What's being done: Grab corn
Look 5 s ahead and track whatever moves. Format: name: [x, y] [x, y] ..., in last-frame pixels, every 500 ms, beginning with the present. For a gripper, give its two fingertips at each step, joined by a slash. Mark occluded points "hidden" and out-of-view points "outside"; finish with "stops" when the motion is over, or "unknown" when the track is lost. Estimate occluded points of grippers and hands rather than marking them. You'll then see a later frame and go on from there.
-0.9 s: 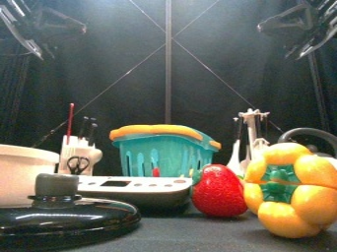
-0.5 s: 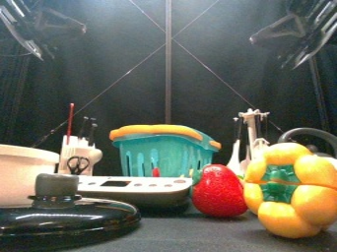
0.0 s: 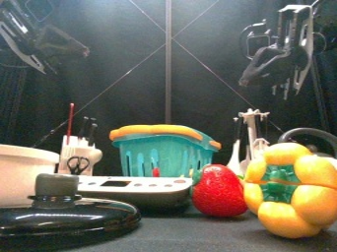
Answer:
toy corn cob with green husk: [230, 187] [230, 187] [230, 187] [230, 187] [230, 187] [228, 182] [216, 148] [204, 114] [178, 85] [175, 89] [175, 92]
robot's left gripper: [81, 48]/[81, 48] [80, 57]/[80, 57] [76, 73]/[76, 73] [72, 73]/[72, 73] [70, 75]/[70, 75] [70, 77]/[70, 77] [72, 74]/[72, 74] [81, 65]/[75, 55] [100, 62]/[89, 43] [144, 70]/[147, 36] [161, 90]/[169, 57]
robot's right gripper: [246, 79]/[246, 79] [248, 115]/[251, 123] [218, 129]/[232, 149] [216, 128]/[235, 146] [218, 161]/[243, 169] [211, 182]/[237, 188] [210, 162]/[230, 169] [197, 103]/[209, 118] [174, 71]/[180, 91] [172, 77]/[177, 95] [172, 79]/[177, 96]

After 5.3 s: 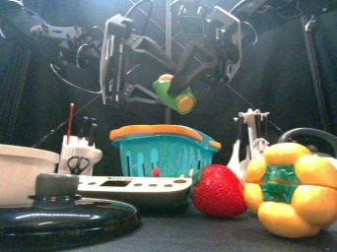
toy corn cob with green husk: [174, 94] [176, 94] [177, 95] [179, 95] [180, 99] [181, 103] [179, 103] [177, 101] [178, 102] [179, 104] [180, 104]
robot's left gripper: [167, 98]/[176, 66] [163, 87]/[169, 54] [153, 83]/[155, 47] [152, 92]/[156, 61] [167, 91]/[172, 61] [168, 99]/[175, 72] [167, 106]/[174, 80] [165, 109]/[172, 86] [168, 104]/[173, 84] stops
robot's right gripper: [171, 83]/[177, 99] [176, 86]/[177, 98] [177, 88]/[176, 95] [183, 87]/[179, 94] [183, 92]/[179, 98] [183, 94]/[180, 100] [183, 95]/[180, 100] [182, 94]/[180, 99] [183, 93]/[180, 98] [185, 93]/[183, 102] [195, 77]/[190, 89]

